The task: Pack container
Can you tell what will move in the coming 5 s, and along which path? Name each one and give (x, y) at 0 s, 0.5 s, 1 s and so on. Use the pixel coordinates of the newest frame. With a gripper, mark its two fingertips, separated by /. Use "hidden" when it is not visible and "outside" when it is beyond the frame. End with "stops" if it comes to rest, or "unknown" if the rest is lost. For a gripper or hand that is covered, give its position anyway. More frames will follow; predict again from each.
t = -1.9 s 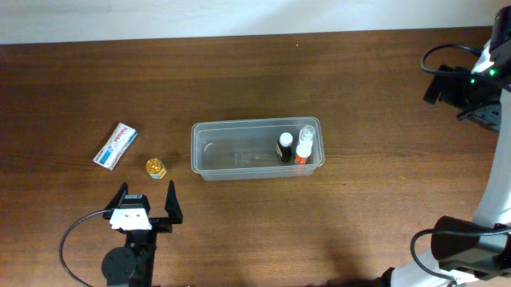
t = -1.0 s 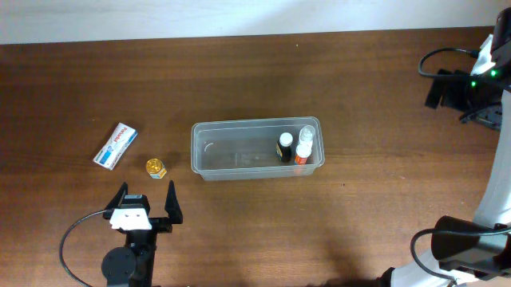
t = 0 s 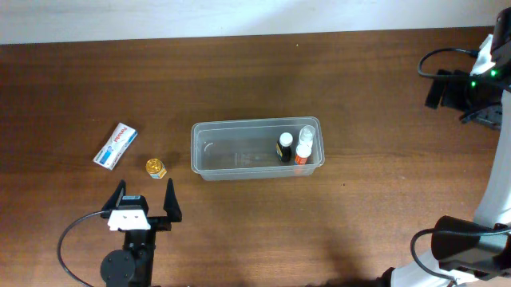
robot's left gripper: (125, 181)/(169, 180) (128, 185)/(173, 187) (130, 179)/(174, 175) (119, 148)/(163, 144) (79, 128)/(122, 117) (77, 130)/(118, 122) (97, 152)/(132, 144) (100, 145)/(133, 140) (110, 149)/(133, 144) (115, 156)/(135, 149) (120, 155)/(131, 151)

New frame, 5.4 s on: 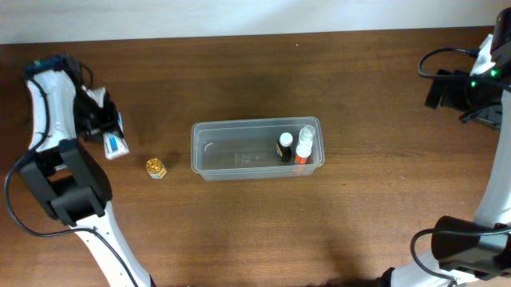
white Panadol box: (113, 135) (176, 117) (228, 110) (236, 142) (241, 155) (243, 161) stops
robot's left gripper: (113, 140)/(125, 136) (167, 96)/(180, 98) (225, 110)/(234, 119) (235, 142)/(240, 152) (242, 145)/(247, 162) (239, 136)/(249, 165) (220, 101)/(246, 132) (139, 124)/(181, 127) (139, 160)/(177, 153) (136, 171)/(171, 161) (138, 175)/(173, 165)

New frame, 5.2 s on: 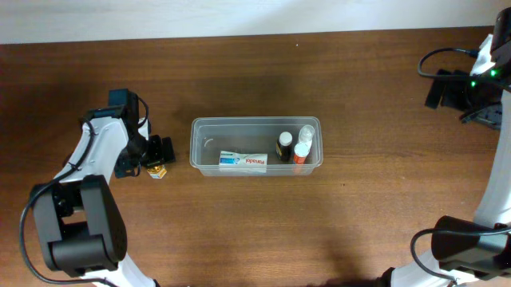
small gold-lidded jar: (156, 168) (156, 168) (152, 169) (143, 151) (168, 121) hidden (221, 135) (224, 140) stops
robot's left gripper: (137, 173)/(172, 163) (149, 179)/(167, 173) (149, 178)/(162, 175) (141, 158)/(155, 154) (168, 127)/(184, 126) (210, 126)/(225, 126) (215, 141)/(230, 140) (219, 146)/(233, 145) (219, 151)/(233, 150) (217, 152)/(235, 150) (217, 139)/(235, 137)

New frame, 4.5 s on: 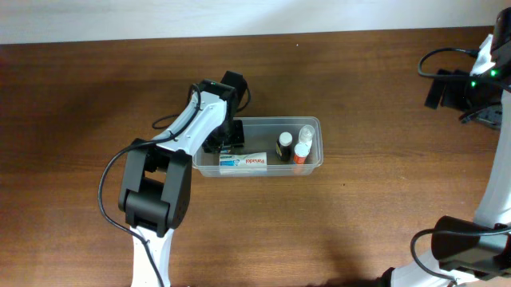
robot's left gripper: (217, 152)/(235, 150) (217, 139)/(235, 137) (189, 133)/(224, 132) (167, 133)/(219, 135) (99, 167)/(160, 170) (101, 171)/(149, 163) (119, 178)/(163, 175) (125, 178)/(167, 176) (127, 185)/(169, 182) stops

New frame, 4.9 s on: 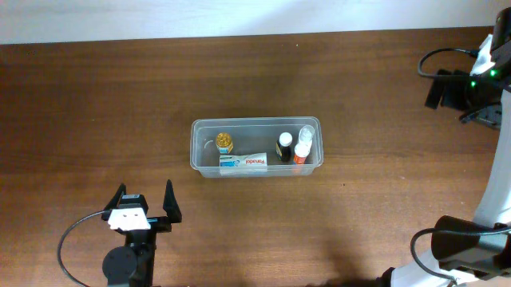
robot's right gripper: (429, 103)/(477, 119) (425, 102)/(472, 117) (406, 102)/(459, 111) (388, 124)/(445, 124) (380, 107)/(432, 106) (378, 125)/(428, 122) (384, 145)/(431, 146) (362, 165)/(403, 161) (354, 174)/(393, 170) stops

